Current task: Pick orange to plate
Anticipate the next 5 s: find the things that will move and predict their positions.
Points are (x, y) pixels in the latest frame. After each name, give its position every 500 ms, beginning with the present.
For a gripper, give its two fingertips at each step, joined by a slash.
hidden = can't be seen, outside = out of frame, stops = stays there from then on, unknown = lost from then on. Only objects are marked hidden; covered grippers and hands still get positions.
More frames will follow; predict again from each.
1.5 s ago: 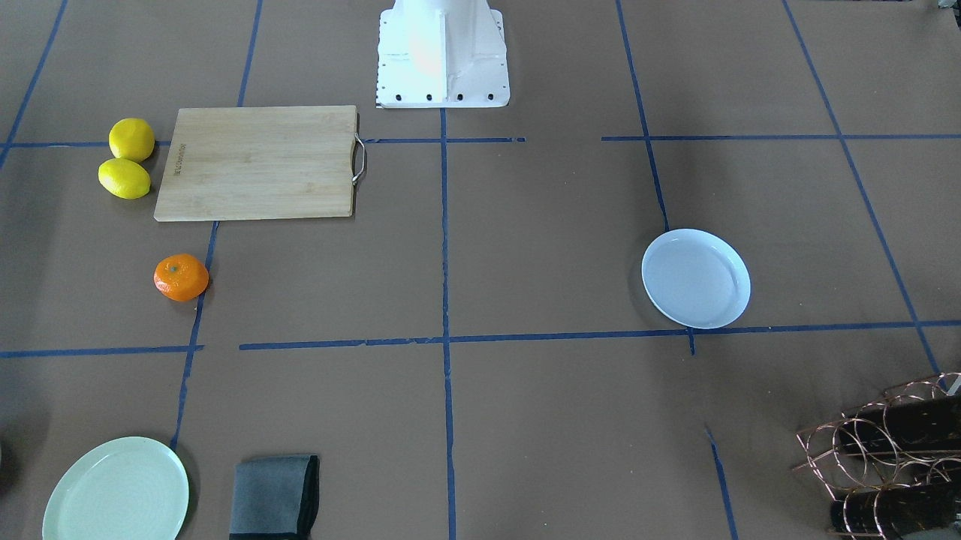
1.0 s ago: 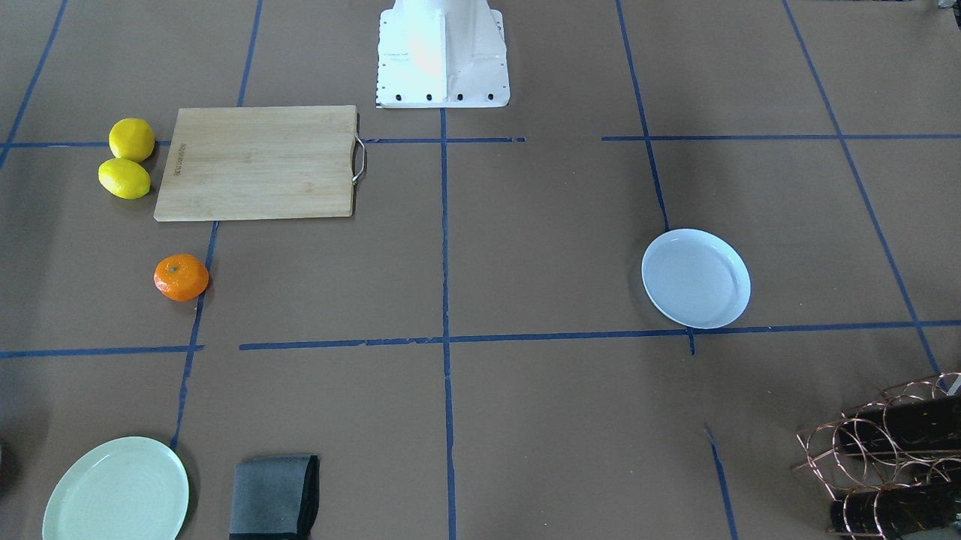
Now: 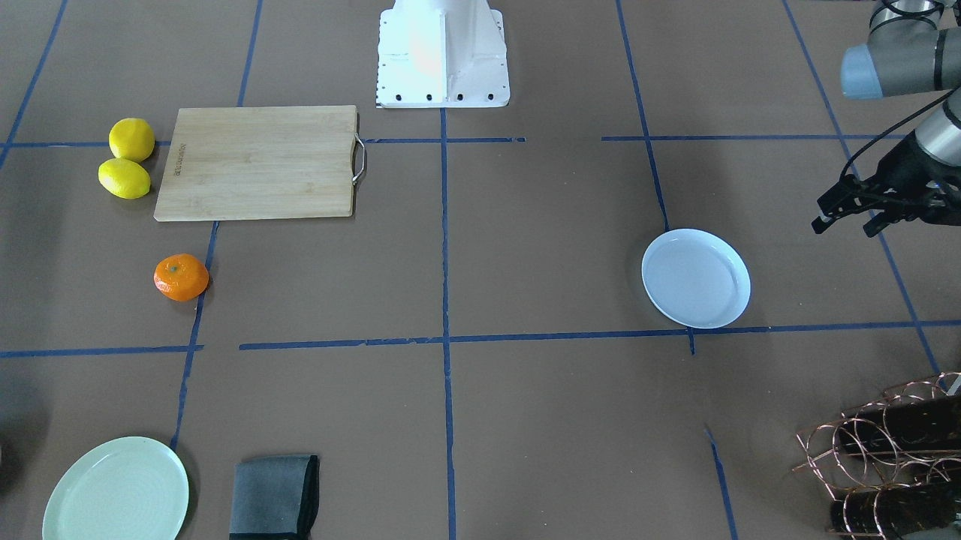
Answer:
pale blue plate: (695, 279) (695, 279) (695, 279) (693, 277) (688, 272) (687, 267) (681, 263) (576, 265) (502, 264) (465, 258) (446, 256)
robot's left gripper: (867, 234)/(818, 230) (805, 255)/(758, 256) (767, 263)/(721, 264) (750, 267)/(711, 269) (738, 268)/(724, 268) (733, 265)/(731, 265) (742, 258)/(741, 258) (656, 266)/(654, 266) (527, 246)/(526, 247) (501, 246)/(500, 247) (497, 244)/(496, 244)

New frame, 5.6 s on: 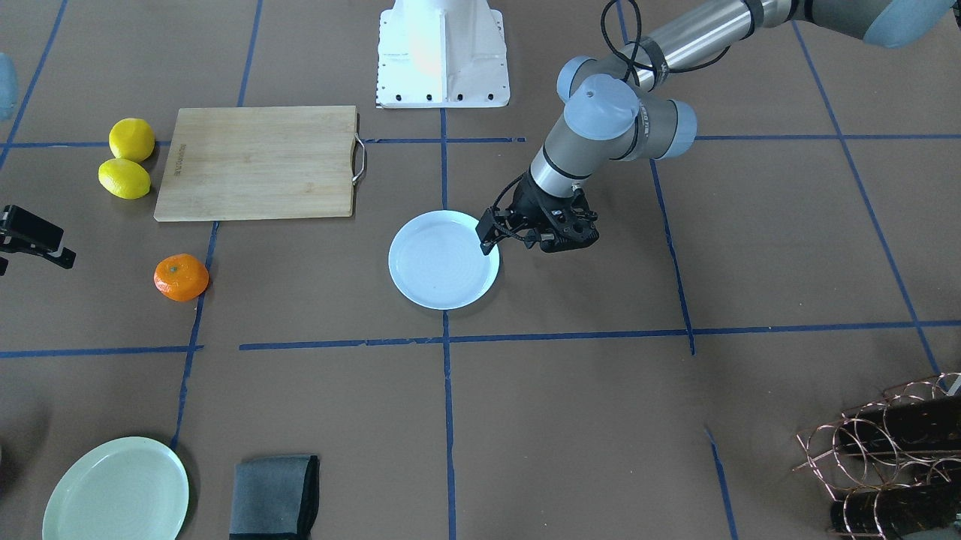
orange fruit: (182, 278) (182, 278) (182, 278) (182, 278) (182, 278) (182, 277) (185, 275) (208, 270) (282, 261) (343, 256) (379, 258)
robot's left gripper: (521, 247)/(486, 252) (563, 252)/(515, 257) (597, 244)/(544, 249) (602, 244)/(549, 249) (602, 244)/(550, 249) (603, 244)/(550, 249) (602, 243)/(549, 248) (603, 242)/(550, 247) (627, 241)/(574, 244) (693, 248)/(634, 250) (759, 252)/(696, 252)
robot's right gripper: (70, 263)/(8, 270) (156, 273)/(94, 278) (196, 270)/(137, 275) (201, 274)/(143, 278) (204, 279)/(147, 283) (209, 277)/(153, 281) (209, 276)/(157, 280) (215, 267)/(170, 272) (274, 257)/(229, 261) (388, 257)/(343, 257) (445, 256)/(402, 256)

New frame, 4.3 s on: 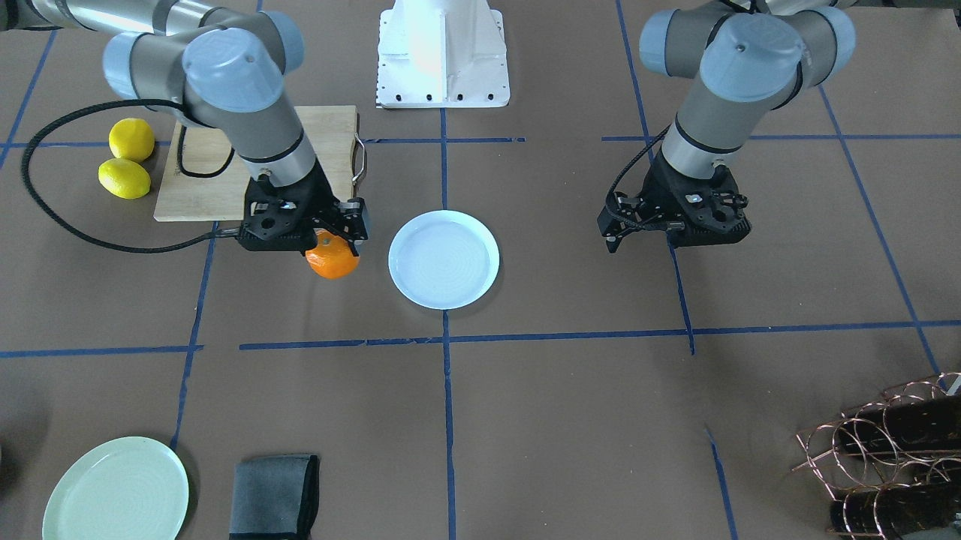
orange fruit: (332, 255) (367, 257) (402, 259) (437, 261) stops
robot's left gripper: (668, 245)/(611, 248) (740, 250)/(679, 251) (774, 253)/(711, 253) (777, 253)/(714, 254) (778, 254)/(715, 254) (795, 254)/(730, 254) (897, 232)/(833, 224) outside outside outside outside
robot's right gripper: (355, 254)/(310, 255) (433, 260)/(389, 259) (452, 254)/(411, 254) (461, 261)/(420, 261) (471, 256)/(416, 256) (413, 242)/(350, 244) (245, 245)/(173, 254) (51, 258)/outside outside outside outside

